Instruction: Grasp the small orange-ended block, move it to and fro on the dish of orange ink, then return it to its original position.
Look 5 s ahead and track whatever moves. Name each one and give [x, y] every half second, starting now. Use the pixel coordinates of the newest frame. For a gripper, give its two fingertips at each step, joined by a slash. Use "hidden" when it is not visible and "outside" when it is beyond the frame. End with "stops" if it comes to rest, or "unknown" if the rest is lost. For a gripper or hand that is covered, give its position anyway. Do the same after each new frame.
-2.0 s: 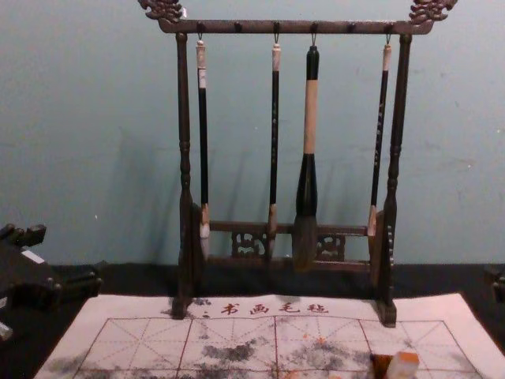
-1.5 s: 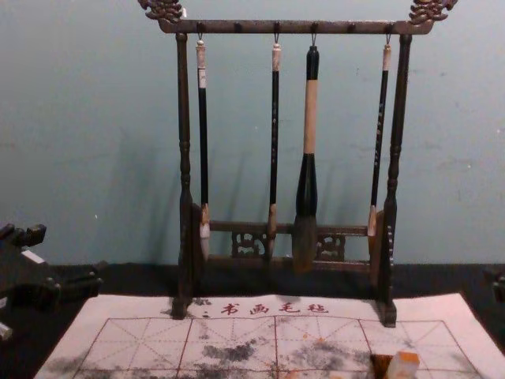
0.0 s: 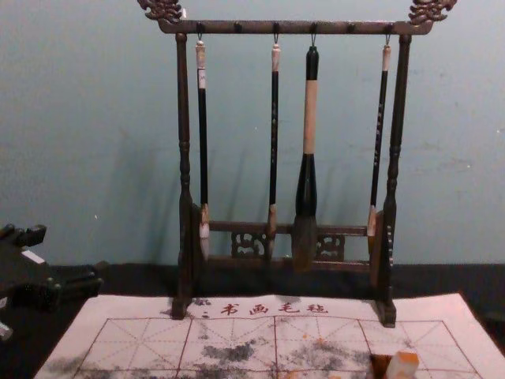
small orange-ended block: [402, 370] [402, 370] [402, 370] [402, 370] [402, 370] [402, 370] [402, 370] [399, 365] [394, 354] [379, 323] [339, 319]
robot's right gripper: outside/[492, 318] outside/[425, 317] outside/[399, 317] outside/[393, 324] outside/[393, 328] outside/[392, 329] [382, 377]/[388, 343] [389, 364]/[390, 355] [383, 339]/[386, 331] [375, 298]/[378, 290] [328, 299]/[331, 292]

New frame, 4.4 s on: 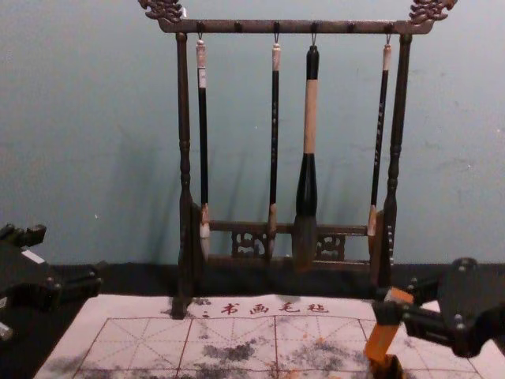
small orange-ended block: [387, 325] [347, 315] [306, 334] [289, 353] [284, 360] [286, 361] [290, 364] [294, 367] [281, 370] [270, 365] [287, 361]
robot's right gripper: [379, 306]/[381, 298] [338, 296]/[341, 289] [296, 313]/[300, 307] [277, 335]/[281, 329] [271, 349]/[275, 342] [273, 351]/[278, 344] [284, 349]/[288, 343] [290, 364]/[294, 357] [266, 372]/[270, 364] [254, 361]/[259, 353] [274, 351]/[278, 344]

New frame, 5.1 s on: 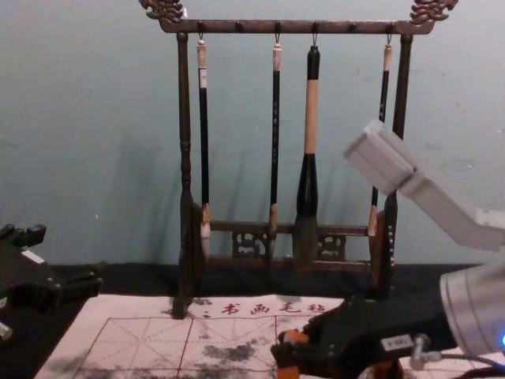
small orange-ended block: [291, 361] [294, 366] [296, 372] [297, 367] [298, 363] [300, 362] [285, 370] [267, 371] [269, 360] [282, 357] [290, 334]
robot's right gripper: [279, 352]/[283, 345] [298, 361]/[301, 354] [281, 377]/[285, 369] [256, 369]/[260, 361] [268, 350]/[272, 343] [293, 354]/[297, 347] [280, 377]/[283, 370] [251, 374]/[255, 366] [255, 348]/[259, 341] [269, 343]/[272, 336] [278, 316]/[282, 311]

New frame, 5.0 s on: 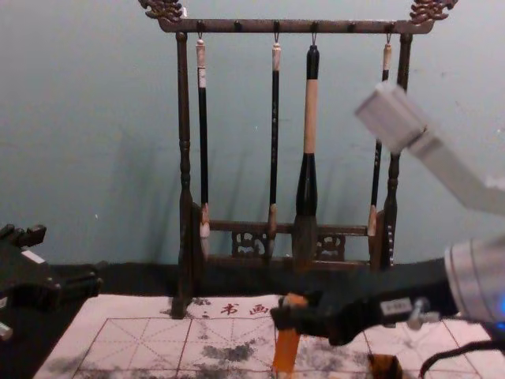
small orange-ended block: [290, 334] [353, 269] [398, 310] [406, 332] [400, 343] [392, 347] [390, 352] [391, 356] [392, 361] [391, 363] [394, 367]
robot's right gripper: [278, 316]/[282, 311] [342, 248]/[348, 244] [394, 284]/[400, 280] [397, 310]/[403, 306] [390, 317]/[396, 313] [380, 323]/[386, 318] [374, 334]/[380, 328] [377, 344]/[382, 337] [380, 352]/[385, 345] [380, 352]/[386, 344] [367, 364]/[391, 332]

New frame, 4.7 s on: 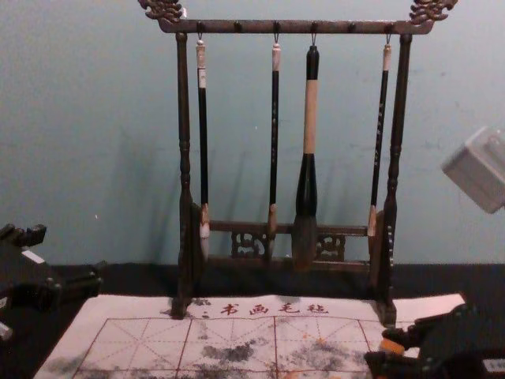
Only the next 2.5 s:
small orange-ended block: [390, 363] [397, 370] [401, 373] stops
robot's right gripper: [374, 356]/[387, 339] [363, 368]/[394, 327] [358, 370]/[398, 317] [414, 261]/[478, 235] [431, 311]/[497, 287] [430, 308]/[496, 283]

